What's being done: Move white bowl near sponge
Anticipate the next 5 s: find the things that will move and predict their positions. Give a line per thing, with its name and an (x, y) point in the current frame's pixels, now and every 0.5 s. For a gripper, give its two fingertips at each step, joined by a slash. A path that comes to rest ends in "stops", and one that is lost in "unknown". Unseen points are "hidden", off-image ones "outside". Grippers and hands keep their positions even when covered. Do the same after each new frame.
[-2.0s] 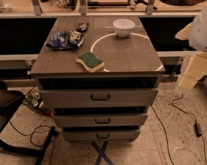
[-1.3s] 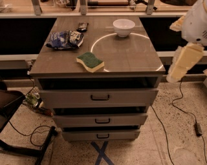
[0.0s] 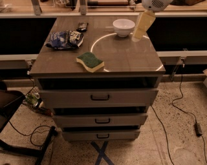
white bowl: (124, 28) (124, 28) (124, 28) (124, 28) (124, 28) (124, 28) (124, 28) (124, 28) (124, 27) (124, 25) (128, 23)
robot gripper: (135, 41)/(137, 0) (128, 41)/(132, 4) (124, 42)/(127, 8) (126, 43)/(129, 10) (128, 43)/(130, 11) (129, 42)/(130, 11) (130, 41)/(131, 11) (129, 41)/(130, 14) (126, 35)/(125, 18) (125, 33)/(125, 20) (128, 31)/(129, 20)

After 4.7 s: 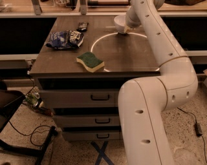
white bowl: (125, 24) (130, 22) (135, 21) (141, 18) (148, 11) (152, 10) (157, 9) (158, 11) (154, 15) (147, 23) (138, 33)
robot gripper: (125, 32)/(125, 21) (130, 31)/(131, 20) (136, 30)/(137, 19) (142, 27)/(143, 17) (150, 21)/(151, 10) (155, 20)/(156, 9) (160, 19)/(161, 8) (162, 21)/(162, 10) (157, 26)/(158, 15) (152, 35)/(152, 24) (144, 45)/(144, 34)

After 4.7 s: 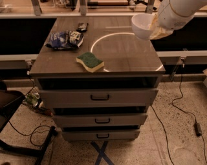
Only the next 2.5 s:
white bowl: (145, 26) (135, 37) (125, 48) (118, 56) (117, 56) (116, 57)
robot gripper: (150, 38)/(150, 27) (141, 49)/(140, 38) (132, 59)/(131, 48) (126, 66)/(124, 55) (125, 67)/(123, 56) (124, 67)/(122, 57)

